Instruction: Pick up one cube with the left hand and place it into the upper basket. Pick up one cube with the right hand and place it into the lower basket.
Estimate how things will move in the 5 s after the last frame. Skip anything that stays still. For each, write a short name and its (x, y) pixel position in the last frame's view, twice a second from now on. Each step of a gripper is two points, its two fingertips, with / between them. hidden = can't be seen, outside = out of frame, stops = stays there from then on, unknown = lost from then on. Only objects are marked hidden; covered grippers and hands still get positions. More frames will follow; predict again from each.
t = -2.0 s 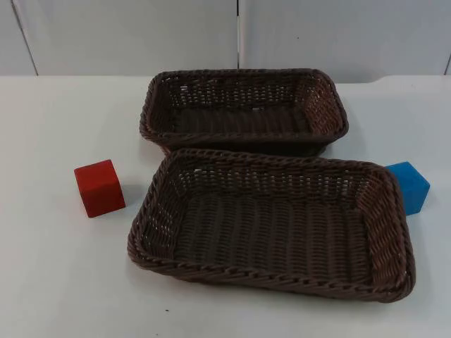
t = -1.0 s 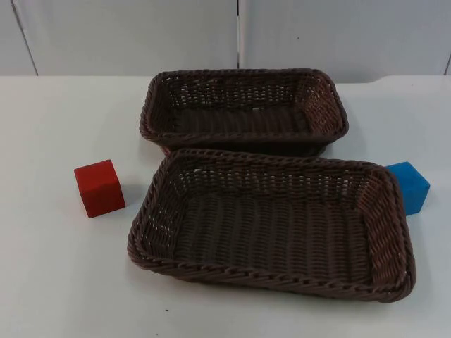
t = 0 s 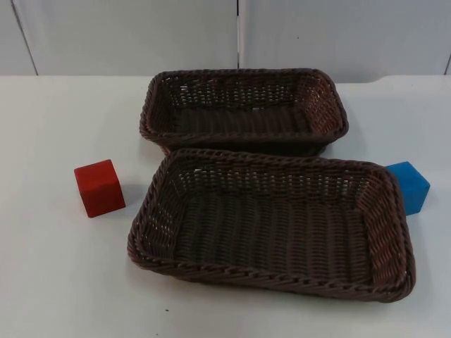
red cube: (100, 188) (100, 188) (100, 188) (100, 188) (100, 188) (100, 188) (100, 188) (100, 188) (90, 189) (85, 139) (74, 87)
robot's left gripper: outside outside (3, 90)/(77, 86) (34, 132)/(101, 127) (43, 163)/(106, 159) (56, 171)/(115, 168) (67, 186)/(124, 182) (69, 194)/(125, 190) (85, 199)/(115, 196) (80, 147)/(112, 142) (67, 84)/(101, 79)

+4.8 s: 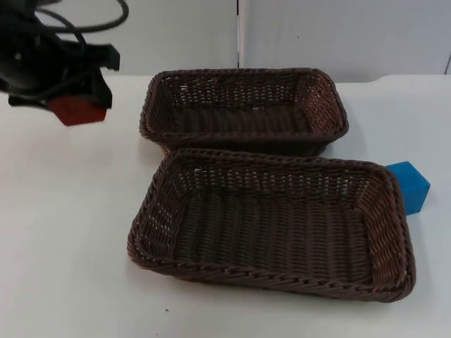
red cube: (76, 96) (70, 73) (70, 73) (71, 58) (78, 21) (143, 16) (215, 44) (236, 74) (238, 102) (238, 109) (238, 110)
robot's left gripper: (71, 104)/(105, 99) (66, 82)/(100, 77) (66, 81)/(100, 76) (64, 75)/(99, 70) (69, 12)/(103, 6) (146, 29)/(177, 25) (216, 49)/(244, 50) (232, 77)/(258, 79) (232, 107)/(257, 109) (232, 108)/(256, 111) (230, 110)/(255, 113)

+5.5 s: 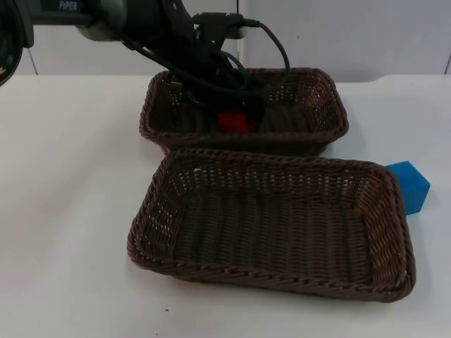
robot's left gripper: (226, 110)/(260, 114) (227, 27)/(266, 30) outside outside outside outside outside outside outside outside outside

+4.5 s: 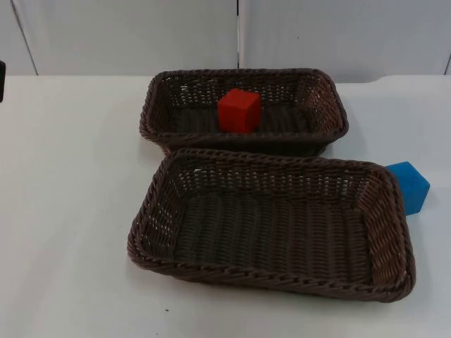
robot's right gripper: outside outside outside outside outside outside outside outside outside outside (443, 173)/(423, 125)

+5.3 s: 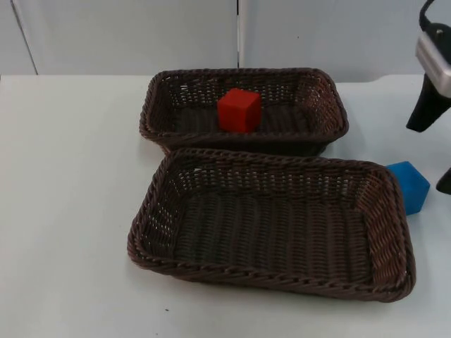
blue cube: (405, 188) (405, 188) (405, 188) (402, 186) (418, 164) (443, 94) (450, 31) (450, 25) (440, 34) (392, 54) (338, 77)
robot's right gripper: (439, 185)/(415, 139) (437, 191)/(416, 145) (418, 201)/(404, 156) (403, 205)/(392, 166) (421, 197)/(411, 171) outside outside outside outside (391, 57)/(416, 47) (323, 80)/(349, 61)

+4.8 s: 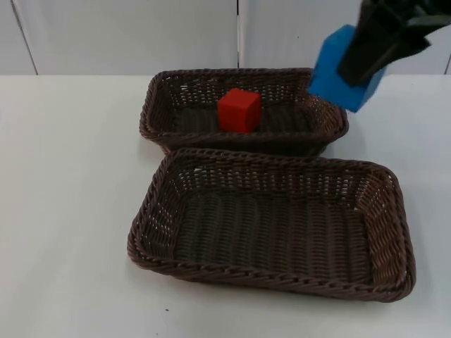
blue cube: (347, 68) (326, 90) (304, 112) (292, 147) (285, 190) (284, 209) (285, 220) stops
robot's right gripper: (350, 74)/(375, 58) (304, 79)/(331, 59) (299, 112)/(326, 92) (302, 147)/(330, 128) (284, 202)/(309, 183) (280, 234)/(304, 214) (274, 234)/(307, 208) (283, 103)/(326, 79) (331, 5)/outside outside outside

